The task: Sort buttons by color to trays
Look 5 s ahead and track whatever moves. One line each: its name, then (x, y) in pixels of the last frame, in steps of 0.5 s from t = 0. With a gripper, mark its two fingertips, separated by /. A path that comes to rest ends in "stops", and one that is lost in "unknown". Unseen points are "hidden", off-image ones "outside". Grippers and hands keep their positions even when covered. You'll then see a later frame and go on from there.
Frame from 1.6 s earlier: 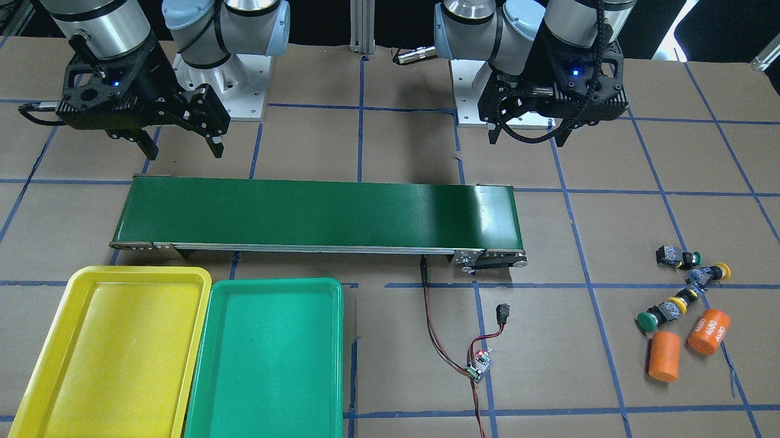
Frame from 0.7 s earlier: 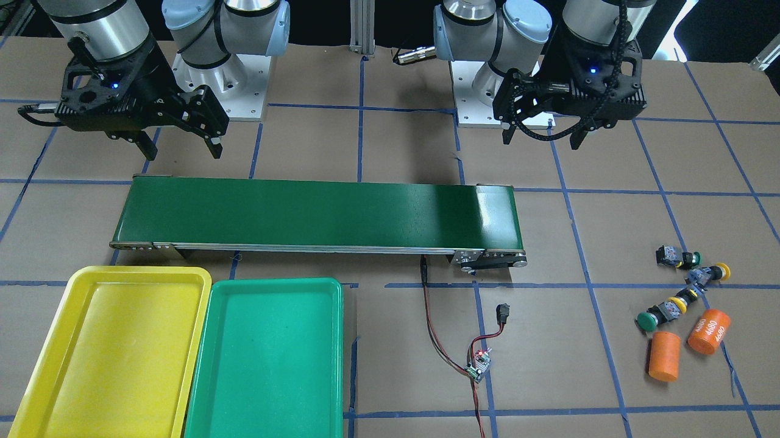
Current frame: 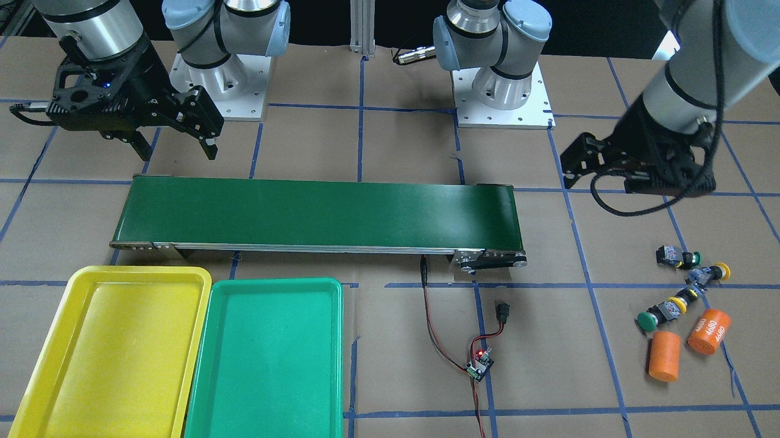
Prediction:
plain orange cylinder: (664, 356) (664, 356) (664, 356) (664, 356) (636, 339) (574, 298) (509, 246) (469, 223) (453, 217) (444, 214) (436, 211)
robot's left gripper: (623, 189)/(568, 185) (687, 284)/(638, 274) (721, 350)/(670, 332) (685, 363)/(642, 345) (666, 365)/(643, 352) (590, 305)/(570, 287) (510, 252)/(497, 232) (471, 231)/(460, 211) (479, 222)/(455, 189) (545, 217)/(509, 184) (683, 260)/(636, 237)
robot's right gripper: (213, 157)/(153, 158) (210, 158)/(150, 158) (207, 158)/(147, 158) (207, 158)/(147, 158) (207, 158)/(147, 158) (207, 158)/(148, 158) (207, 158)/(148, 158) (205, 158)/(145, 158) (198, 153)/(135, 156) (189, 148)/(124, 149) (188, 148)/(124, 148)

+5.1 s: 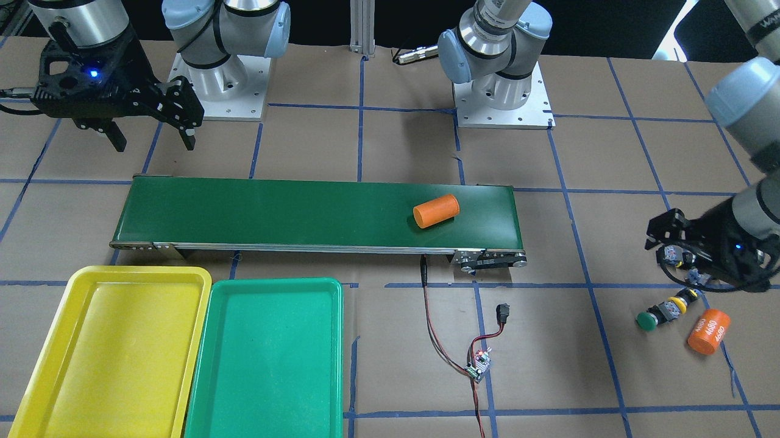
plain orange cylinder: (435, 211) (427, 210) (419, 209) (411, 208) (403, 207) (395, 207) (386, 207) (378, 207) (370, 207) (362, 207) (354, 207)
orange cylinder with white lettering: (708, 331) (708, 331) (708, 331) (710, 331) (716, 331) (654, 302) (553, 256) (487, 225) (465, 214) (444, 203) (434, 203)
robot's left gripper: (693, 268)/(645, 246) (753, 316)/(704, 301) (755, 342)/(707, 328) (726, 343)/(682, 329) (715, 342)/(692, 334) (687, 319)/(662, 307) (564, 269)/(544, 249) (480, 229)/(467, 209) (468, 230)/(452, 206) (516, 232)/(485, 198) (613, 267)/(578, 231)
robot's right gripper: (190, 148)/(127, 149) (214, 160)/(158, 162) (223, 157)/(172, 175) (213, 160)/(178, 195) (184, 167)/(161, 206) (186, 175)/(170, 210) (190, 174)/(180, 208) stops

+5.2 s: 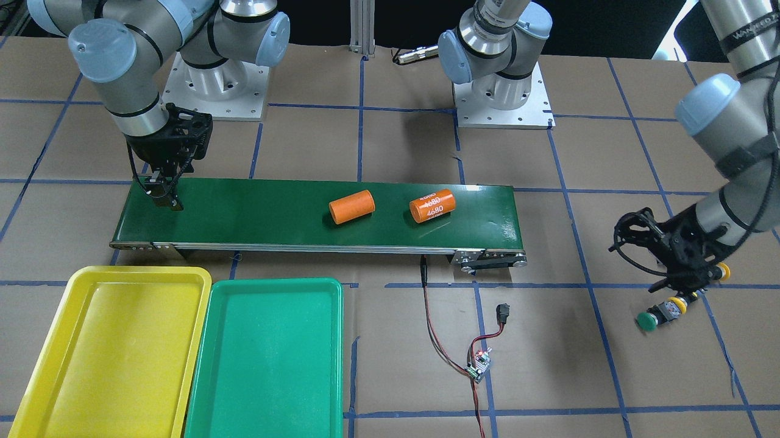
plain orange cylinder: (351, 207) (343, 208) (336, 209) (328, 209) (320, 209) (311, 209) (302, 209) (293, 208) (285, 208) (276, 208) (266, 208)
orange cylinder with white lettering: (431, 206) (424, 206) (416, 206) (409, 206) (401, 207) (393, 208) (385, 208) (376, 207) (367, 207) (358, 207) (349, 207)
green mushroom push button: (659, 315) (659, 315) (659, 315) (649, 306) (612, 272) (575, 238) (524, 223) (469, 214) (455, 214) (445, 216) (436, 217)
robot's left gripper: (645, 287)/(609, 250) (681, 320)/(647, 282) (681, 329)/(649, 293) (666, 327)/(646, 304) (646, 298)/(633, 280) (592, 246)/(580, 228) (509, 217)/(497, 200) (472, 216)/(461, 200) (498, 232)/(472, 199) (631, 270)/(590, 234) (715, 300)/(671, 273)

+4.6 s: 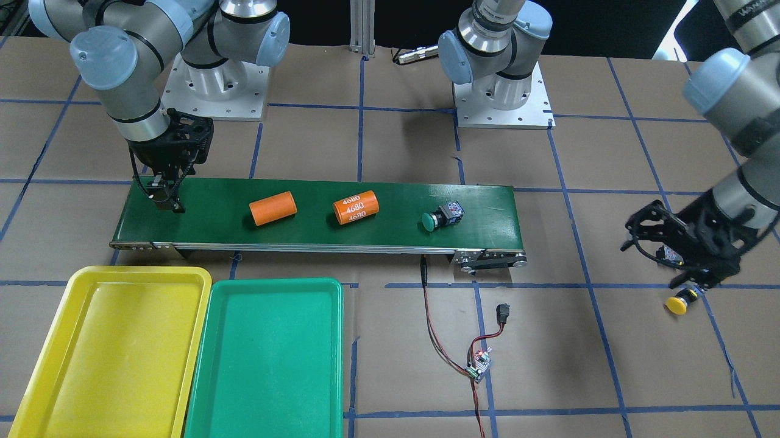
plain orange cylinder: (273, 208) (263, 208) (254, 208) (244, 208) (235, 207) (226, 207) (219, 206) (212, 206) stops
orange cylinder with white lettering: (356, 207) (347, 207) (337, 207) (328, 207) (320, 207) (311, 207) (303, 208) (294, 209) (286, 209) (277, 208) (268, 208)
green mushroom push button: (442, 217) (433, 217) (425, 217) (416, 217) (407, 215) (399, 215) (390, 215) (381, 215) (372, 215) (364, 215) (355, 215)
yellow mushroom push button: (684, 299) (684, 299) (684, 299) (684, 299) (668, 286) (570, 245) (518, 229) (478, 221) (458, 217) (450, 217) (441, 217)
robot's left gripper: (665, 283)/(622, 249) (715, 301)/(672, 276) (706, 302)/(666, 281) (697, 307)/(662, 289) (672, 289)/(659, 279) (575, 249)/(564, 236) (499, 216)/(491, 202) (472, 224)/(464, 210) (542, 240)/(510, 208) (648, 260)/(610, 231) (672, 266)/(647, 231)

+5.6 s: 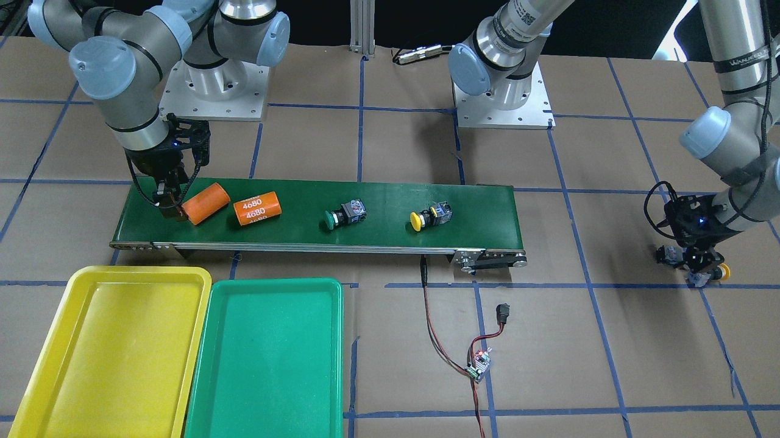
plain orange cylinder: (205, 203) (200, 205) (195, 207) (190, 208) (187, 208) (182, 209) (172, 210) (159, 213) (146, 215) (138, 215) (131, 215)
orange cylinder with white lettering: (257, 208) (249, 208) (240, 208) (232, 209) (224, 213) (217, 216) (212, 217) (208, 216) (205, 214) (195, 213) (183, 212)
green mushroom push button: (345, 214) (336, 214) (328, 214) (320, 214) (312, 214) (303, 214) (294, 214) (286, 213) (277, 213) (268, 213) (259, 213)
yellow mushroom push button: (430, 217) (422, 217) (414, 217) (406, 217) (397, 216) (389, 216) (381, 215) (372, 215) (364, 215) (355, 215) (347, 215)
small green push button: (678, 257) (676, 256) (674, 255) (651, 250) (571, 235) (496, 220) (456, 213) (447, 212) (438, 212) (430, 212) (421, 212)
robot's left gripper: (673, 266)/(658, 229) (676, 269)/(661, 232) (672, 272)/(664, 252) (648, 262)/(638, 245) (560, 247)/(552, 229) (473, 224)/(468, 206) (463, 224)/(454, 191) (561, 247)/(533, 210) (687, 268)/(648, 235) (736, 286)/(698, 255) (719, 288)/(687, 256)
robot's right gripper: (186, 184)/(184, 219) (180, 192)/(178, 227) (180, 197)/(176, 233) (183, 197)/(178, 233) (184, 196)/(179, 232) (185, 195)/(180, 231) (185, 195)/(181, 231) (187, 195)/(182, 231) (189, 194)/(186, 230) (190, 193)/(190, 228) (204, 187)/(203, 222)

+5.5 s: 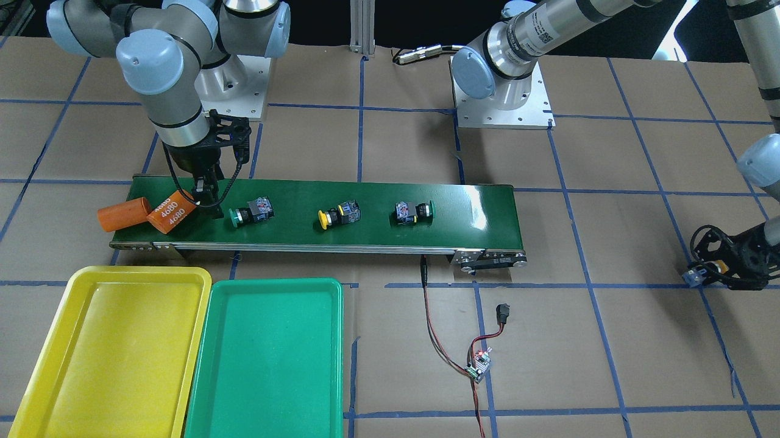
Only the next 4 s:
plain orange cylinder: (124, 214) (98, 224) (72, 235) (63, 247) (55, 258) stops
orange cylinder with white lettering: (172, 211) (162, 210) (153, 209) (146, 211) (139, 212) (134, 214) (128, 216) (118, 219) (104, 224)
green mushroom push button: (251, 213) (243, 212) (234, 211) (225, 215) (219, 224) (231, 262) (243, 299) (250, 319) (251, 318)
yellow mushroom push button: (339, 215) (330, 215) (321, 214) (312, 214) (303, 214) (294, 214) (285, 214) (276, 213) (268, 212)
small green push button: (413, 212) (405, 212) (397, 212) (388, 212) (380, 212) (371, 212) (362, 212) (353, 211) (345, 211)
yellow push button with blue-black body: (706, 273) (659, 260) (609, 247) (533, 232) (468, 219) (456, 215) (443, 211) (432, 208) (424, 209)
robot's left gripper: (703, 284)/(689, 268) (701, 275)/(689, 262) (607, 252)/(597, 237) (503, 224)/(494, 210) (468, 226)/(460, 211) (485, 232)/(462, 196) (526, 214)/(484, 178) (560, 167)/(504, 152) (569, 152)/(513, 148)
robot's right gripper: (219, 182)/(218, 217) (227, 181)/(228, 215) (226, 185)/(227, 221) (223, 197)/(224, 219) (209, 221)/(208, 238) (192, 269)/(189, 289) (225, 300)/(224, 322) (231, 285)/(230, 331) (226, 246)/(224, 289)

